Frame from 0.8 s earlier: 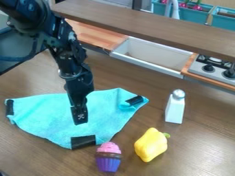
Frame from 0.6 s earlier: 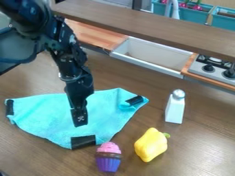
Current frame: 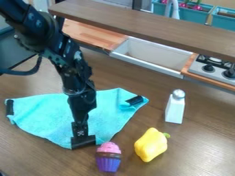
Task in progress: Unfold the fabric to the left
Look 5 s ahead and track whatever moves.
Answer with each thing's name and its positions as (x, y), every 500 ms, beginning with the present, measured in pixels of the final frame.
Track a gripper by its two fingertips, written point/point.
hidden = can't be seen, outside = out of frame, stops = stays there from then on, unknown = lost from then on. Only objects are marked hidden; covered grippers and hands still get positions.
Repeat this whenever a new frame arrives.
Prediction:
turquoise cloth with black tape: (74, 115) (74, 115) (74, 115) (74, 115) (74, 115) (74, 115) (74, 115) (73, 114) (73, 113) (75, 111) (77, 108)
black robot gripper: (81, 139)/(79, 127) (82, 145)/(82, 132) (83, 147)/(82, 134) (82, 152)/(81, 138) (81, 153)/(81, 143) (81, 152)/(81, 146) (80, 152)/(80, 146) (79, 148)/(79, 142) (77, 113)/(77, 109) (76, 101)/(76, 97) (77, 86)/(76, 83)

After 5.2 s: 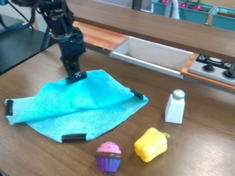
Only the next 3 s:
turquoise cloth with black tape: (78, 105) (78, 99) (78, 94) (76, 91) (76, 93) (77, 99) (77, 98)
black robot gripper: (78, 79)/(76, 77) (80, 66)/(76, 66) (78, 57)/(73, 57) (82, 51)/(76, 50) (85, 49)/(78, 48) (87, 55)/(80, 53) (84, 61)/(80, 56)

